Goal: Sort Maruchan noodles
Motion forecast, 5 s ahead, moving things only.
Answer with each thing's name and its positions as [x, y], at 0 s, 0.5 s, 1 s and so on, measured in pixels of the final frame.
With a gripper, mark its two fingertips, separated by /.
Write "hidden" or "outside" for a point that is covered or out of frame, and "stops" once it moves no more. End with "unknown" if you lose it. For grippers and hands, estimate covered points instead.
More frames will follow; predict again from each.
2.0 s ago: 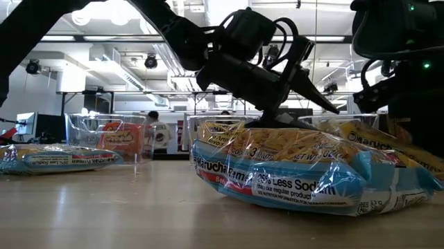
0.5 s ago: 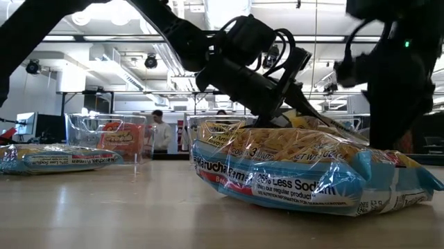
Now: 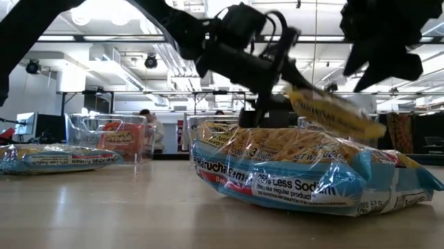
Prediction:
yellow Maruchan ramen packet: [336, 114] [292, 88] [263, 60] [244, 29] [232, 7] [236, 1] [244, 0] [245, 0] hidden hidden hidden
robot's left gripper: [313, 107]/[319, 96] [277, 83]/[282, 75] [251, 52]/[254, 45] [235, 18]/[238, 11] [220, 5]/outside outside outside outside outside outside outside
robot's right gripper: [346, 74]/[355, 89] [324, 41]/[332, 60] [300, 28]/[310, 45] [258, 28]/[267, 44] [230, 25]/[233, 43] [247, 10]/[245, 26] outside/[248, 12] outside/[247, 11] outside/[246, 1] outside/[246, 2] outside

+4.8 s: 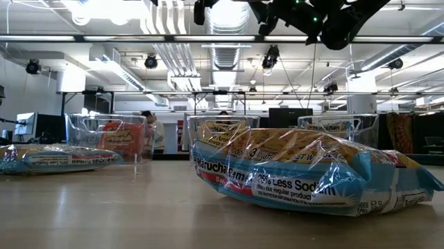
yellow Maruchan ramen packet: hidden hidden hidden hidden [239, 3] [237, 9] [236, 16] [234, 20] stops
robot's left gripper: outside outside outside outside outside [207, 7]/outside [205, 14]/outside [215, 20]/[216, 2] [225, 26]/[226, 9] [232, 24]/[231, 10] [233, 22]/[232, 14]
robot's right gripper: outside outside outside outside outside outside/[242, 6] [240, 19]/[240, 27] [241, 20]/[240, 28] [240, 12]/[239, 20] [238, 14]/[237, 22] [239, 14]/[237, 24]

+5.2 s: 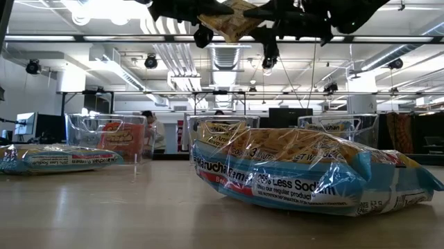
yellow Maruchan ramen packet: [232, 21] [225, 41] [224, 87] [222, 117] [221, 133] [221, 138] stops
robot's left gripper: [232, 21]/[232, 13] [224, 43]/[224, 36] [222, 87]/[223, 83] [221, 115]/[221, 114] [222, 128]/[222, 127] [221, 136]/[222, 135] [221, 136]/[223, 135] [224, 124]/[226, 124] [228, 108]/[230, 107] [233, 85]/[236, 81] [221, 65]/[227, 55]
robot's right gripper: [244, 14]/[242, 28] [270, 25]/[270, 41] [286, 42]/[290, 56] stops

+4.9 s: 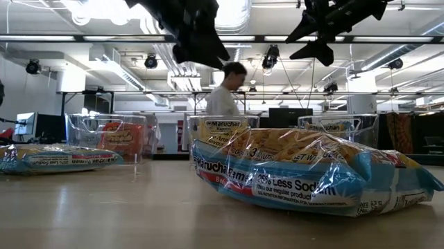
blue-edged beef ramen packet: [312, 172] [312, 172] [312, 172] [312, 172] [312, 172] [312, 172] [312, 172] [312, 172] [312, 172] [317, 172] [323, 172]
robot's left gripper: [222, 68]/[227, 60] [222, 79]/[232, 60] [230, 101]/[245, 74] [232, 99]/[249, 66] [235, 57]/[251, 10] [328, 49]/outside [289, 93]/[319, 40] [237, 157]/[273, 112] [247, 116]/[285, 65] [251, 140]/[286, 99] [243, 201]/[282, 161]
robot's right gripper: [285, 43]/[290, 57] [285, 43]/[290, 57] [285, 42]/[290, 56] [283, 44]/[289, 59] [303, 17]/[308, 42] outside/[333, 29] [348, 23]/[345, 63] [344, 81]/[348, 120] [351, 87]/[354, 127] [349, 89]/[353, 128] [348, 91]/[352, 130]

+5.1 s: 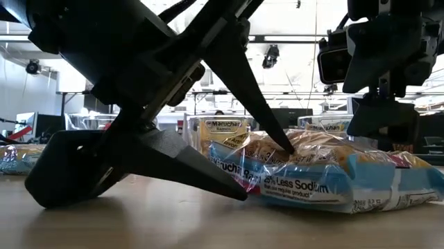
blue-edged beef ramen packet: [324, 172] [325, 170] [321, 166] [302, 133] [287, 124] [281, 121] [281, 123] [286, 124] [291, 125] [295, 127] [298, 129]
robot's left gripper: [244, 197]/[283, 157] [288, 115]/[326, 69] [282, 150]/[319, 110] [233, 202]/[276, 165] [233, 202]/[274, 164] [246, 198]/[279, 170] [249, 196]/[278, 171] [250, 193]/[278, 168] [261, 182]/[287, 159] [283, 161]/[298, 146] [300, 144]/[312, 131]
robot's right gripper: [348, 91]/[352, 130] [346, 94]/[350, 132] [346, 94]/[351, 132] [356, 112]/[362, 146] [317, 56]/[321, 99] [298, 50]/[302, 90] [267, 51]/[272, 98] [278, 56]/[280, 92] [283, 41]/[286, 82] [299, 65]/[299, 96] [302, 89]/[301, 108]

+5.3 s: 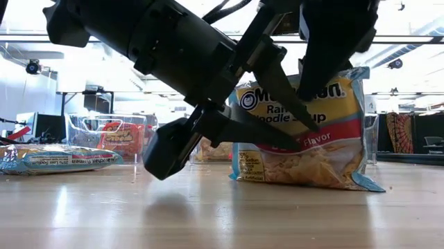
blue-edged beef ramen packet: [300, 130] [301, 131] [301, 116] [299, 87] [309, 104] [320, 121] [328, 135] [330, 138] [331, 140] [349, 144] [356, 152]
blue-edged beef ramen packet: hidden hidden hidden [329, 141] [329, 141] [329, 141] [329, 141] [329, 141] [330, 141] [345, 146] [350, 155]
clear plastic bin: [338, 139] [338, 139] [338, 139] [338, 139] [338, 139] [338, 139] [338, 139] [338, 139] [339, 139] [350, 139] [350, 139]
robot's left gripper: [301, 141]/[312, 128] [306, 132]/[317, 118] [299, 107]/[311, 91] [273, 106]/[286, 91] [214, 115]/[222, 108] [196, 126]/[203, 120] [198, 123]/[204, 117] [210, 114]/[216, 109] stops
robot's right gripper: [304, 101]/[303, 116] [309, 122]/[306, 131] [326, 121]/[322, 126] [303, 71]/[302, 77] [315, 76]/[316, 78] [329, 101]/[330, 100] [326, 129]/[327, 129] [328, 135]/[330, 136] [325, 126]/[329, 125] [317, 110]/[322, 111] [307, 93]/[312, 98]

